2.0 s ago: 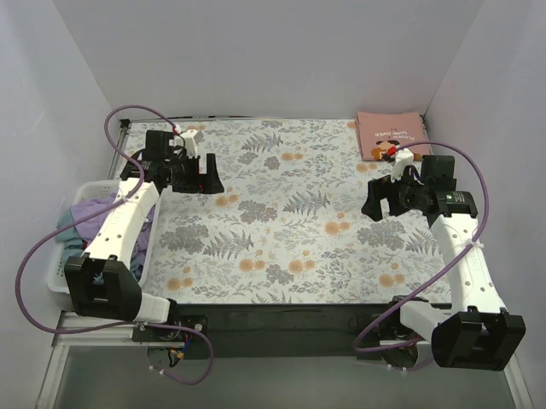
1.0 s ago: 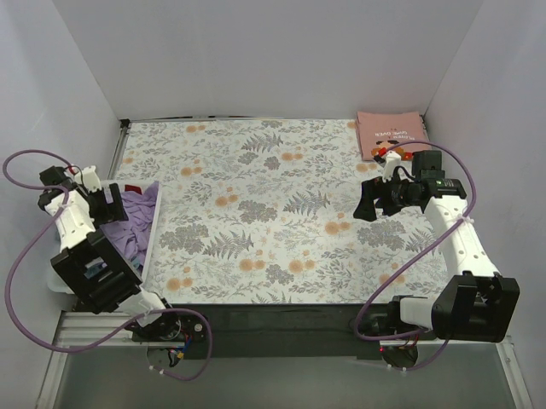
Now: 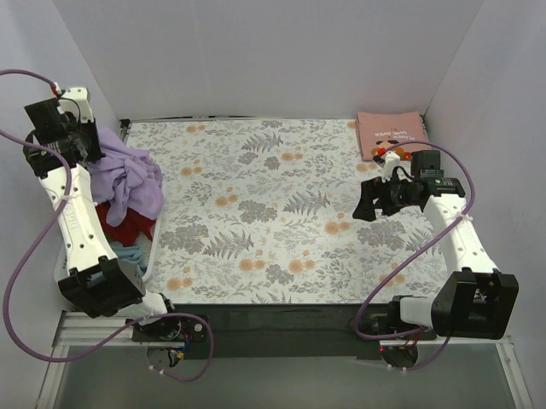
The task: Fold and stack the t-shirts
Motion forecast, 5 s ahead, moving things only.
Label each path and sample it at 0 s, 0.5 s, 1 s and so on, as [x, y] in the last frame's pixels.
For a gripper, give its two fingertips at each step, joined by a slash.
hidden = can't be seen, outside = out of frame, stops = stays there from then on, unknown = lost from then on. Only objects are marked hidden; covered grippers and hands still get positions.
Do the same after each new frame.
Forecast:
purple t-shirt: [125, 176] [130, 183] [126, 215] [127, 217] [125, 212] [142, 178] [210, 112] [299, 164] [288, 214] stops
robot's left gripper: [107, 146]/[107, 146] [106, 160]/[106, 160] [94, 198]/[103, 192] [118, 203]/[131, 193] [123, 191]/[123, 191] [98, 108]/[98, 108] [217, 30]/[217, 30] [244, 123]/[245, 121] [226, 203]/[239, 196] [273, 226]/[287, 233] [335, 213]/[346, 220]
robot's right gripper: [353, 213]/[374, 205] [353, 213]/[373, 205] [352, 214]/[372, 206] [351, 215]/[371, 208] [351, 215]/[371, 208] [350, 215]/[370, 208] [351, 213]/[370, 206] [365, 206]/[387, 200] [364, 212]/[384, 206] [354, 199]/[369, 196] [369, 182]/[385, 181]

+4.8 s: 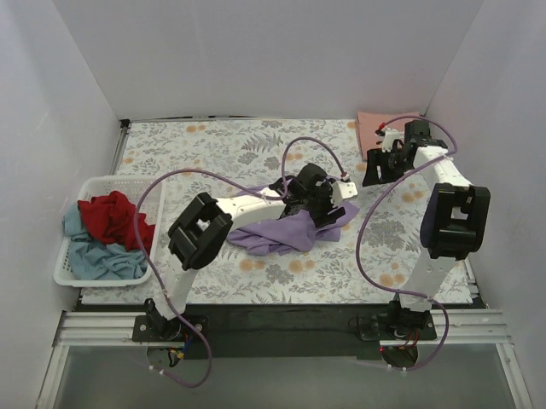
purple t-shirt: [288, 214] [288, 214] [288, 215] [282, 211] [270, 204] [266, 205] [265, 204] [278, 185] [301, 150] [293, 168] [297, 179]
robot's left gripper: [329, 214]/[340, 222] [350, 207]/[360, 213] [354, 214]/[356, 215] [310, 172]/[310, 172] [198, 132]/[198, 132] [191, 127]/[191, 127] [192, 130]/[192, 130] [187, 117]/[187, 117] [165, 85]/[165, 85] [175, 147]/[175, 147] [177, 154]/[177, 154]
robot's right gripper: [363, 183]/[379, 181] [379, 183]/[395, 182] [380, 185]/[397, 184] [377, 184]/[393, 183] [356, 188]/[369, 186] [340, 195]/[350, 189] [341, 204]/[349, 198] [359, 173]/[359, 173] [434, 71]/[434, 71] [426, 129]/[426, 129] [430, 125]/[430, 125]

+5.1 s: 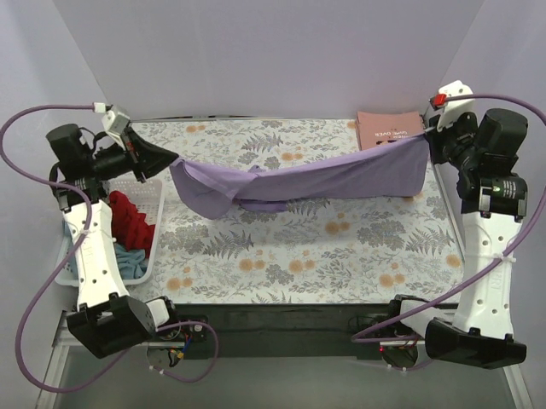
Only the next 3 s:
purple t-shirt: [299, 180] [302, 215] [302, 223] [300, 223] [300, 225] [305, 185] [291, 158]
robot's left gripper: [183, 159]/[183, 159] [243, 283]/[243, 283] [237, 283]/[244, 293] [244, 292]/[251, 308] [246, 304]/[246, 304] [210, 173]/[210, 173] [160, 127]/[160, 127]
robot's right gripper: [428, 130]/[428, 130] [412, 189]/[412, 189] [412, 189]/[412, 189] [412, 193]/[412, 193] [411, 195]/[411, 195] [420, 149]/[420, 149] [455, 111]/[455, 111]

